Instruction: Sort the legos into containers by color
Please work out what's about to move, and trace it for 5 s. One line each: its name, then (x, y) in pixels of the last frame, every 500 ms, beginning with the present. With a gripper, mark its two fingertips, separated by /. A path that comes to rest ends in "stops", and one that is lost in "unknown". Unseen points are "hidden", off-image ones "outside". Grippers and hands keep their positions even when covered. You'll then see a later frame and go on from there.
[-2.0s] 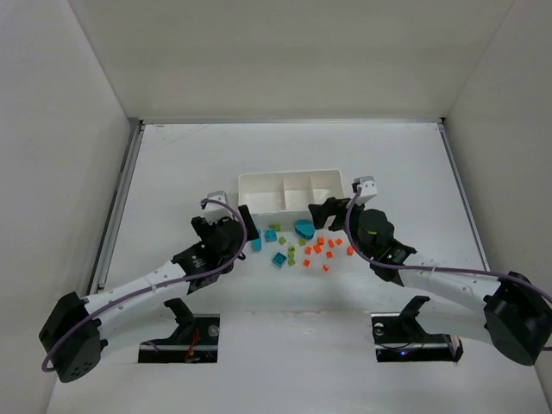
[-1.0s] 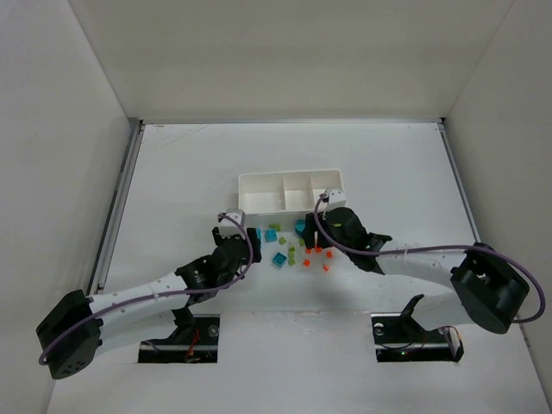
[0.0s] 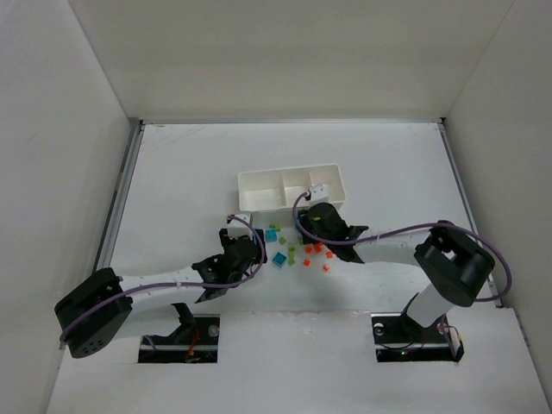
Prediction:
rounded teal brick: hidden (306, 216) (325, 186) (327, 197) (327, 197) (327, 197) hidden (327, 197) stops
oblong teal brick: hidden hidden hidden hidden hidden (291, 183) hidden (329, 181) stops
robot's left gripper: (243, 240)/(263, 241) (245, 240)/(263, 241) (245, 239)/(262, 240) (250, 237)/(264, 238) (255, 234)/(262, 235) (301, 182)/(308, 183) (329, 177)/(337, 178) (303, 195)/(313, 197) (265, 225)/(276, 226) (263, 230)/(276, 231) (260, 229)/(269, 229)
robot's right gripper: (302, 229)/(312, 226) (304, 225)/(314, 221) (328, 191)/(339, 190) (323, 187)/(341, 187) (323, 223)/(336, 221) (340, 227)/(352, 228) (343, 230)/(355, 232) (341, 236)/(346, 237) (322, 249)/(334, 248) (306, 256)/(319, 254) (295, 258)/(313, 255)

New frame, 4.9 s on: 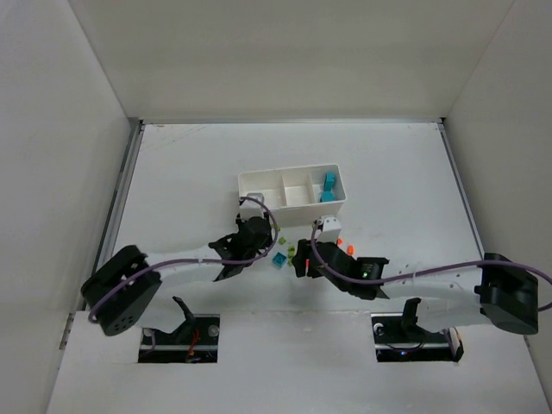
square teal brick: (279, 260) hidden hidden hidden hidden hidden hidden hidden hidden (331, 192) (331, 192)
robot's left gripper: (259, 228)/(268, 228) (233, 223)/(243, 221) (225, 225)/(234, 223) (225, 226)/(234, 224) (252, 206)/(261, 205) (305, 178)/(314, 178) (315, 175)/(333, 175) (284, 201)/(297, 201) (271, 232)/(284, 233) (286, 257)/(297, 260) (286, 262)/(296, 265)
robot's right gripper: (292, 259)/(311, 256) (267, 259)/(289, 253) (269, 260)/(290, 255) (274, 259)/(286, 256) (294, 240)/(307, 239) (337, 211)/(349, 214) (344, 213)/(356, 216) (332, 193)/(344, 196) (323, 183)/(341, 186) (326, 204)/(332, 204) (326, 240)/(338, 241)

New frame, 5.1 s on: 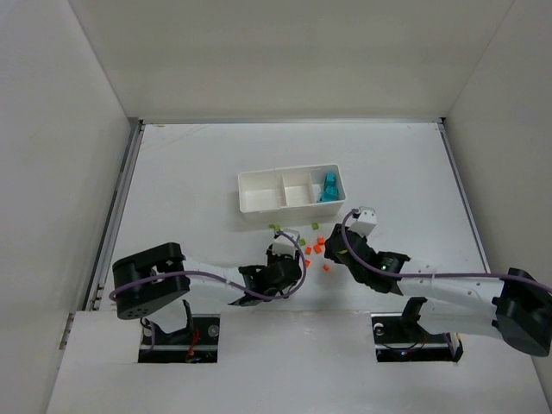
robot's left gripper: (288, 262)/(297, 264) (285, 248)/(291, 249) (262, 209)/(268, 209) (258, 196)/(264, 195) (257, 192)/(267, 191) (267, 228)/(277, 228) (277, 240)/(288, 242) (273, 241)/(283, 242) (272, 240)/(282, 241) (274, 242)/(284, 243) (278, 248)/(288, 249)
robot's right gripper: (326, 242)/(338, 243) (321, 255)/(332, 256) (319, 261)/(331, 262) (320, 263)/(331, 264) (320, 264)/(330, 264) (322, 261)/(326, 261) (313, 232)/(323, 232) (318, 266)/(330, 264) (322, 267)/(324, 266) (311, 208)/(313, 208) (297, 189)/(309, 189)

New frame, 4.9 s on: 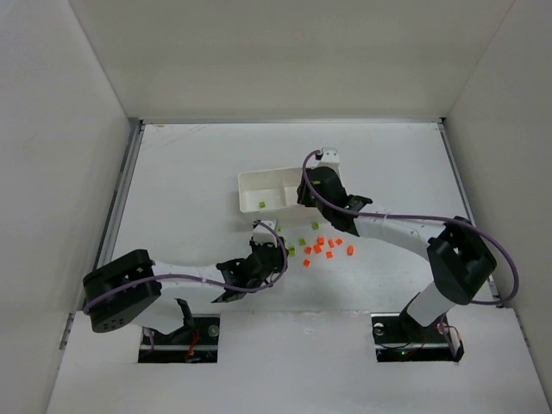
small green brick: (292, 248) hidden hidden hidden (294, 248) (306, 229) (307, 229) (307, 229) (307, 229) (307, 229) hidden
robot's left gripper: (277, 248)/(287, 250) (287, 248)/(296, 249) (289, 246)/(296, 247) (280, 226)/(285, 226) (281, 233)/(287, 234) (276, 226)/(283, 227) (281, 251)/(292, 254) (285, 253)/(290, 255) (261, 205)/(266, 205) (252, 190)/(260, 189) (253, 201)/(265, 200)
robot's right gripper: (299, 189)/(307, 189) (311, 218)/(319, 218) (316, 254)/(326, 254) (308, 261)/(321, 260) (308, 254)/(319, 252) (313, 254)/(323, 253) (315, 255)/(325, 254) (317, 254)/(326, 253) (317, 251)/(326, 251) (311, 248)/(322, 248) (305, 247)/(314, 247)

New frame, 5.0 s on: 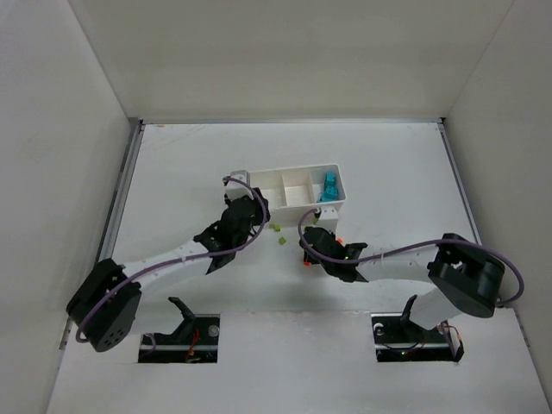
small orange brick: hidden hidden hidden hidden (310, 245) (310, 245) (310, 245) (310, 245) hidden hidden (312, 230)
robot's left gripper: (253, 201)/(265, 200) (250, 227)/(261, 227) (250, 233)/(262, 233) (255, 239)/(267, 240) (265, 240)/(279, 241) (271, 239)/(285, 240) (274, 238)/(287, 239) (279, 234)/(285, 235) (261, 195)/(267, 195) (252, 192)/(266, 190) (256, 220)/(269, 220)
robot's right gripper: (305, 247)/(314, 247) (304, 251)/(316, 249) (304, 252)/(315, 251) (308, 247)/(313, 247) (308, 207)/(312, 207) (293, 190)/(306, 190) (309, 217)/(318, 217) (310, 242)/(320, 241) (307, 248)/(317, 246) (306, 246)/(315, 244) (311, 244)/(315, 244)

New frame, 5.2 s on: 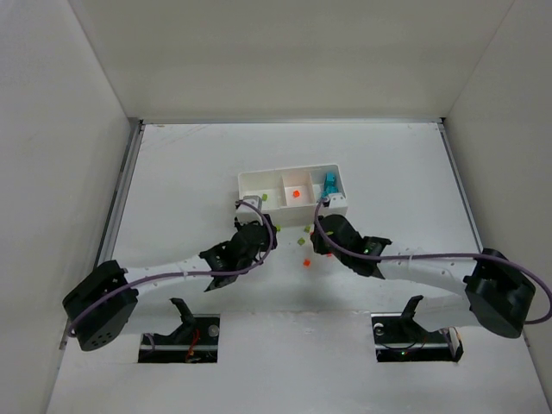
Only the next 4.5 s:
small orange brick: (312, 230) hidden (295, 198) stops
robot's left gripper: (262, 227)/(274, 227) (277, 242)/(289, 243) (292, 243)/(304, 245) (296, 240)/(307, 242) (297, 236)/(303, 237) (274, 204)/(279, 204) (254, 196)/(260, 195) (253, 193)/(266, 191) (266, 225)/(279, 226) (268, 237)/(281, 239)
robot's right gripper: (312, 236)/(316, 236) (295, 193)/(303, 193) (314, 208)/(325, 208) (325, 236)/(336, 237) (322, 242)/(333, 242) (316, 241)/(328, 241) (314, 237)/(326, 238) (318, 237)/(325, 237) (319, 228)/(326, 228) (319, 240)/(329, 240)

